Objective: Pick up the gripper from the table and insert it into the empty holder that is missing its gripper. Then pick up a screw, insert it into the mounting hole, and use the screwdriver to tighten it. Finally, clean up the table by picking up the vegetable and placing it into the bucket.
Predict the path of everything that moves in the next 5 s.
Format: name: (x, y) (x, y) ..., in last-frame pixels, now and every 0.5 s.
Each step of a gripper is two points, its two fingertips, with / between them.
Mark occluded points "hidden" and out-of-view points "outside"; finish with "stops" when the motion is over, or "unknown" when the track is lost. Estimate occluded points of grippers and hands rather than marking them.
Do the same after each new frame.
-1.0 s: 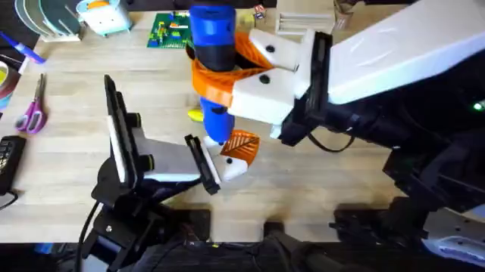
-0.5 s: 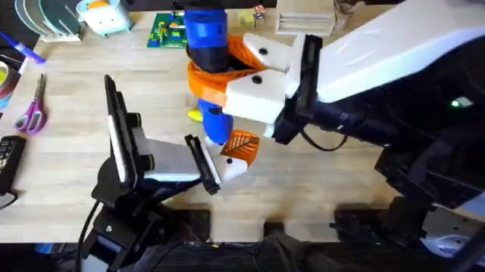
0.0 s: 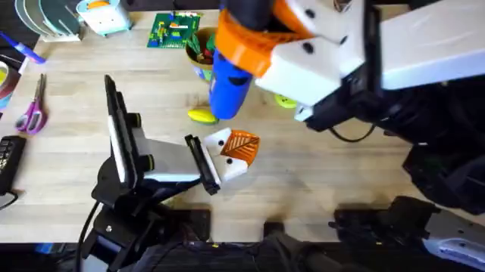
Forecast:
blue and black electric screwdriver: (240, 39) (323, 15) (350, 46) (348, 54) stops
left gripper: (258, 135)/(260, 138) (258, 135)/(260, 138) (258, 135)/(260, 138) (258, 135)/(260, 138) (258, 135)/(260, 138) (255, 131)/(262, 141) (232, 112)/(260, 145) (188, 96)/(229, 109) (200, 77)/(229, 102) (208, 94)/(177, 128) (212, 100)/(185, 130)
right gripper: (244, 0)/(220, 18) (321, 8)/(303, 19) (349, 31)/(329, 47) (346, 35)/(322, 61) (341, 39)/(326, 47) (350, 49)/(341, 60) stops

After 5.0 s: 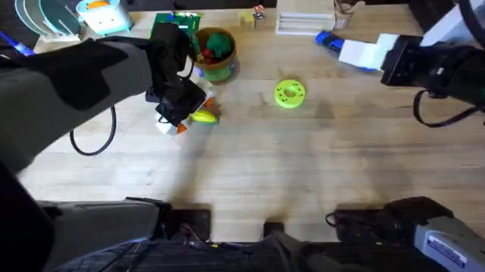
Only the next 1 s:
yellow toy corn: (203, 116) (196, 124) (197, 64)
left gripper: (212, 100)/(185, 130) (203, 116)/(190, 123) (204, 53)/(191, 59)

